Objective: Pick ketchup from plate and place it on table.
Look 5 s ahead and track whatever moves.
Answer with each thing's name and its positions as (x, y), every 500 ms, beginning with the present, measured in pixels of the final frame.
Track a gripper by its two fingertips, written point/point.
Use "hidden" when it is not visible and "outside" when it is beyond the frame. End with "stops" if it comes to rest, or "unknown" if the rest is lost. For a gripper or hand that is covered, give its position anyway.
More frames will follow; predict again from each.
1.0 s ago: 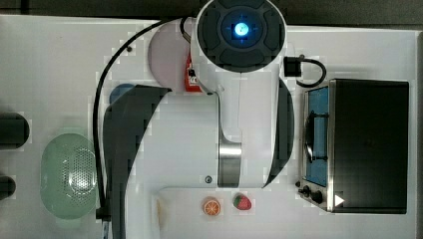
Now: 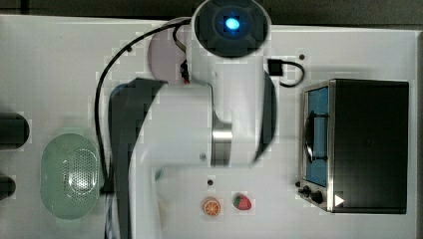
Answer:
gripper: (229, 109)/(197, 82) (218, 100)/(189, 86) (217, 82)/(188, 78) (214, 69)/(187, 67) (212, 64)/(186, 64) (207, 64)/(189, 64) (207, 69)/(189, 67) (219, 55)/(197, 53) (251, 75)/(225, 71) (256, 122)/(234, 117) (240, 143)/(221, 138)

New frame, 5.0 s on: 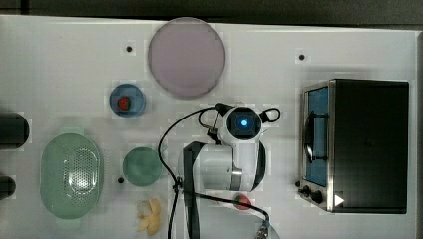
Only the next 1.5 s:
gripper: (240, 142)/(221, 137) (244, 136)/(218, 128) (245, 102)/(217, 86) (249, 78)/(217, 50)

